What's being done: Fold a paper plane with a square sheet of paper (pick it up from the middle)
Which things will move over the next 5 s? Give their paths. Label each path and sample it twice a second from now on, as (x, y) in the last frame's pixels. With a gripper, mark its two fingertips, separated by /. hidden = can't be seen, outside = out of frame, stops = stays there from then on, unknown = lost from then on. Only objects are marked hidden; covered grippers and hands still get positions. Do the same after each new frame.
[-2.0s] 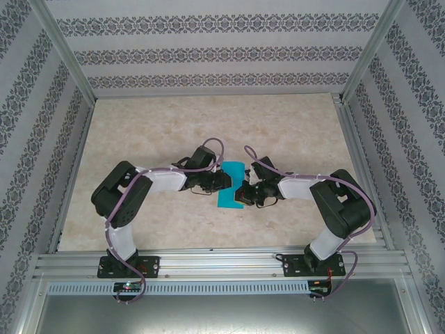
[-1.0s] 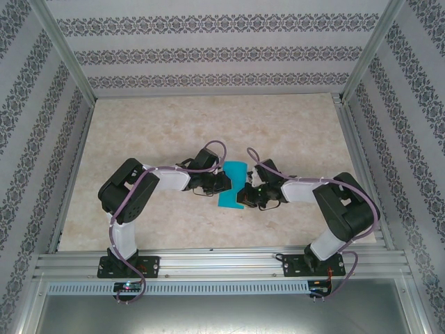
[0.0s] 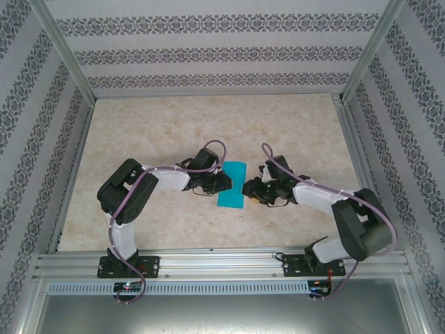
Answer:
turquoise folded paper: (232, 184) (233, 183) (234, 181) (235, 181) (238, 183) (241, 186) (243, 188) (239, 189) stops
robot's left gripper: (228, 188)/(231, 187) (227, 188)/(231, 187) (227, 186)/(232, 184) (206, 168)/(215, 166) (178, 168)/(188, 164) (162, 171)/(173, 166) (195, 173)/(204, 170) (226, 166)/(233, 164) (233, 166)/(239, 165) (230, 172)/(236, 171) (230, 177)/(235, 176)
robot's right gripper: (243, 193)/(249, 197) (239, 193)/(244, 196) (236, 190)/(239, 192) (243, 180)/(243, 180) (272, 173)/(274, 173) (231, 194)/(238, 191) (238, 192)/(242, 193) (233, 196)/(236, 197) (229, 197)/(233, 199) (250, 196)/(258, 200) (246, 200)/(254, 204)

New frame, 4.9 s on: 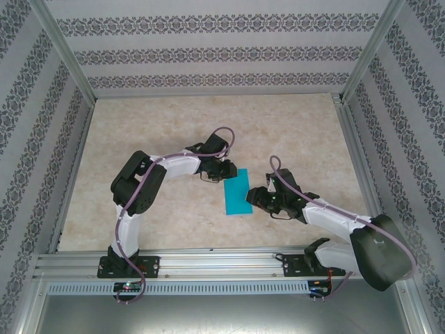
robot's left gripper: (230, 177)/(235, 176) (229, 177)/(235, 176) (230, 177)/(235, 176) (228, 176)/(236, 175) (228, 196)/(234, 196) (236, 199)/(240, 198) (237, 199)/(239, 199) (237, 199)/(237, 199) (234, 199)/(234, 199) (230, 198)/(231, 198) (227, 194)/(227, 194)
robot's right gripper: (247, 198)/(255, 202) (245, 201)/(251, 205) (240, 193)/(246, 197) (240, 191)/(245, 195) (240, 191)/(246, 195) (240, 191)/(246, 195) (240, 191)/(246, 195) (245, 187)/(250, 191) (241, 180)/(243, 180) stops

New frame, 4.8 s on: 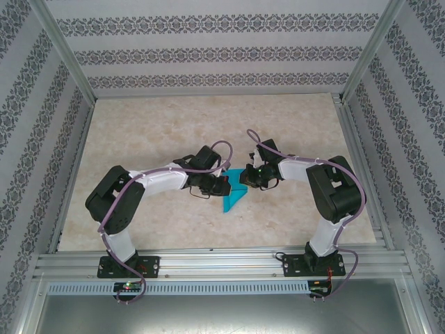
robot's right gripper: (240, 183)/(242, 183) (240, 182)/(242, 183) (240, 183)/(242, 183) (240, 182)/(242, 183) (240, 176)/(244, 177) (234, 201)/(234, 201) (224, 206)/(225, 206) (224, 206)/(224, 206) (223, 208)/(223, 208) (220, 210)/(220, 210) (228, 197)/(228, 198)

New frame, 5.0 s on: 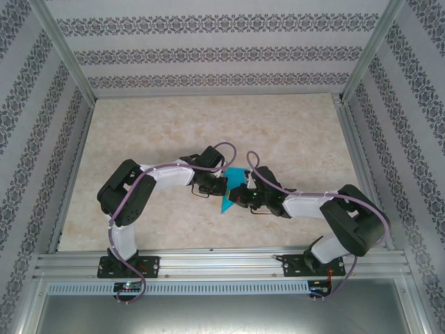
robot's right gripper: (228, 198)/(228, 198) (228, 202)/(228, 202) (233, 193)/(233, 193) (235, 198)/(235, 198) (241, 192)/(242, 192) (243, 188)/(243, 188) (245, 190)/(245, 190) (241, 180)/(242, 180) (240, 189)/(240, 189) (241, 190)/(242, 190) (241, 187)/(245, 190)

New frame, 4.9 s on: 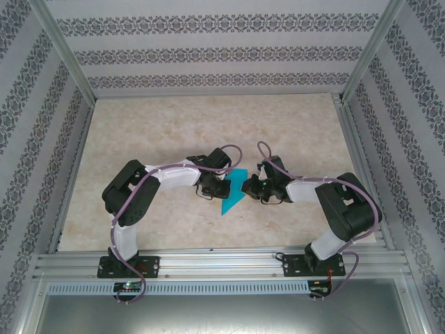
robot's left gripper: (225, 196)/(226, 196) (225, 195)/(226, 196) (225, 195)/(226, 196) (225, 195)/(226, 195) (218, 189)/(228, 191) (226, 201)/(237, 207) (223, 198)/(232, 202) (221, 202)/(230, 206) (220, 199)/(230, 205) (224, 200)/(234, 206) (225, 202)/(229, 205)
robot's right gripper: (241, 190)/(242, 191) (244, 188)/(251, 192) (241, 189)/(246, 193) (238, 185)/(242, 189) (235, 185)/(236, 186) (234, 183)/(236, 185) (234, 181)/(236, 183) stops

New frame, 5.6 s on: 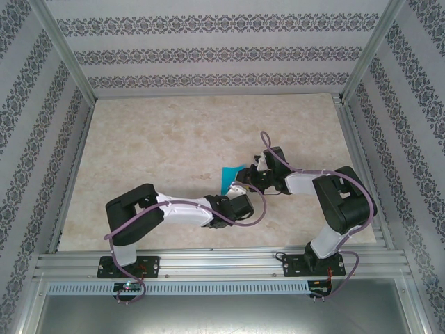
turquoise folded paper: (232, 185) (233, 186) (232, 185) (228, 183) (225, 182) (223, 181) (220, 180) stops
robot's left gripper: (226, 205)/(227, 205) (226, 204)/(226, 204) (223, 204)/(223, 204) (220, 201)/(220, 201) (219, 200)/(219, 200) (217, 198)/(218, 197) (215, 196)/(215, 196) (215, 196)/(215, 196) (215, 196)/(215, 196) (212, 197)/(214, 195) (208, 199)/(213, 195)
robot's right gripper: (235, 179)/(238, 183) (244, 170)/(251, 175) (240, 186)/(242, 188) (231, 183)/(232, 184) (225, 181)/(227, 182) (221, 180)/(222, 181) (219, 181)/(221, 182) (215, 179)/(217, 180) stops

